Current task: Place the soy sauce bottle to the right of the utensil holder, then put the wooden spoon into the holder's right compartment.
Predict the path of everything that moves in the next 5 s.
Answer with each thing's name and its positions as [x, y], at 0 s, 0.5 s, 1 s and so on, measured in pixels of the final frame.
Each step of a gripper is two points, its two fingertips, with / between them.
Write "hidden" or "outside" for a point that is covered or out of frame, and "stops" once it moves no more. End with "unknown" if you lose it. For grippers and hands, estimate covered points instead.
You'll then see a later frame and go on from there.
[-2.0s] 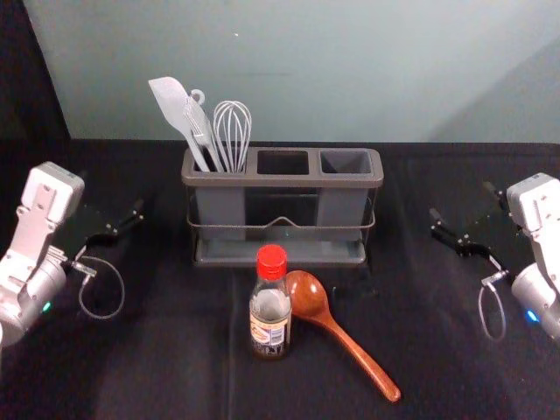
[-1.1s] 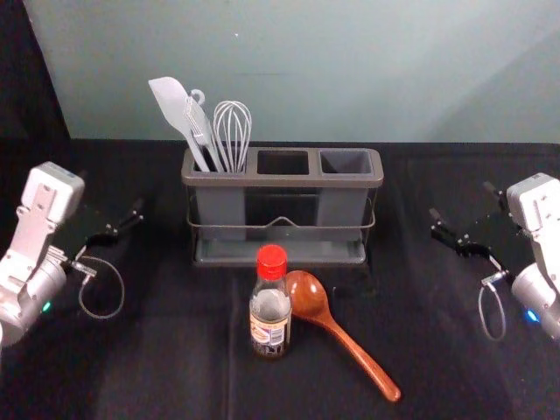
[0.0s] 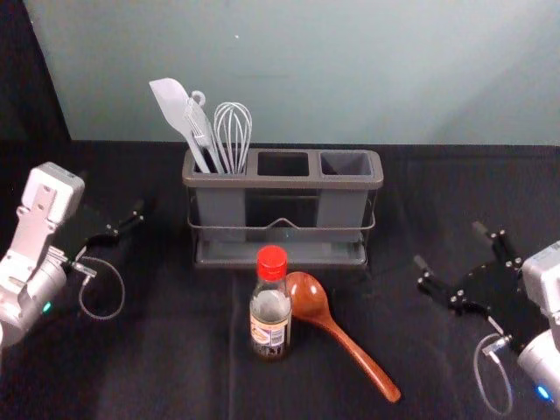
soy sauce bottle with red cap: [270, 304] [270, 304] [270, 304] [270, 304] [270, 304] [292, 295] [349, 272] [409, 254] [420, 231] [411, 210] [401, 206]
robot's right gripper: [422, 261]/[477, 227] [339, 296]/[394, 257] [265, 300]/[318, 258] [242, 277]/[293, 236] [248, 269]/[280, 243] [255, 260]/[275, 244] [318, 228]/[339, 213] [407, 213]/[428, 201] [417, 188]/[437, 177] [410, 164]/[428, 155] [404, 163]/[422, 155]

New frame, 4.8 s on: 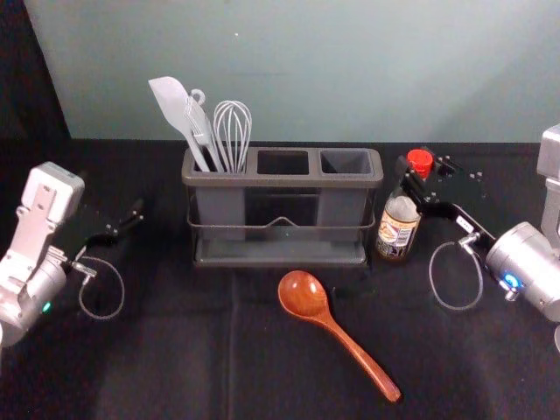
robot's right gripper: [405, 163]/[423, 155] [404, 162]/[421, 154] [399, 163]/[429, 151] [408, 145]/[459, 122] [366, 188]/[417, 157] [302, 263]/[349, 230] [294, 274]/[340, 241] [294, 275]/[339, 242] [294, 279]/[341, 245] [291, 280]/[338, 251] [284, 300]/[328, 272]

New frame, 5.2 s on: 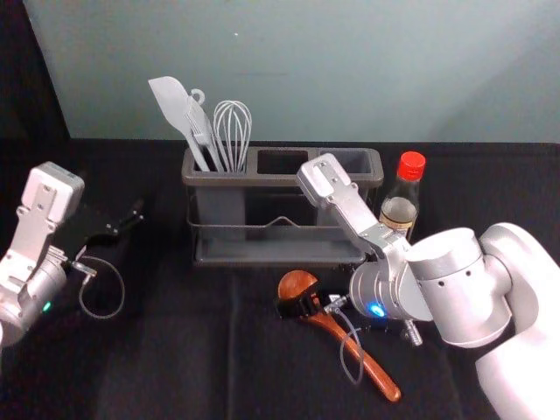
wooden spoon: [336, 331] [336, 331] [336, 331] [336, 331] [338, 327] [358, 301] [387, 265] [403, 249] [408, 246] [406, 237] [386, 151]
robot's right gripper: [283, 306]/[326, 277] [283, 310]/[325, 280] [280, 311]/[322, 280] [278, 312]/[320, 280] [283, 306]/[320, 280] [305, 269]/[345, 244] [334, 223]/[380, 197] [367, 201]/[419, 175] [367, 203]/[418, 178] [365, 202]/[416, 177] [346, 109]/[396, 81]

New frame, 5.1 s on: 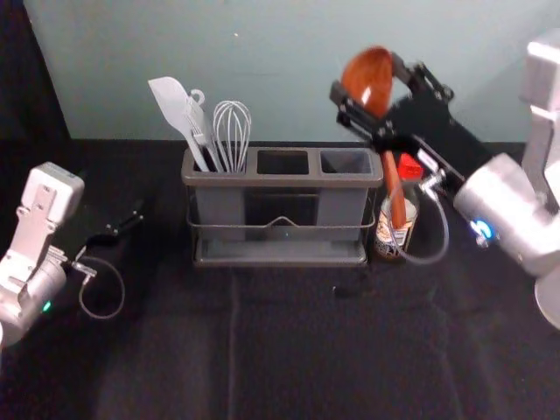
wooden spoon: [381, 129] [354, 79] [335, 64] [331, 74] [336, 100] [339, 126] [340, 147] [338, 160] [334, 168] stops
robot's right gripper: [339, 87]/[389, 59] [308, 35]/[355, 4] [289, 22]/outside [298, 32]/[342, 7] [312, 55]/[355, 34] [315, 82]/[357, 62] [317, 104]/[358, 85] [315, 111]/[364, 88] [313, 70]/[366, 42] [337, 3]/outside outside

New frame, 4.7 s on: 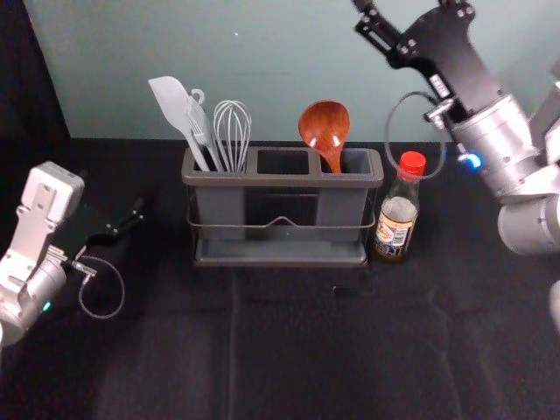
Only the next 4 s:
robot's right gripper: outside outside [481, 64]/[542, 40] [450, 128]/[503, 107] [431, 158]/[480, 138] stops

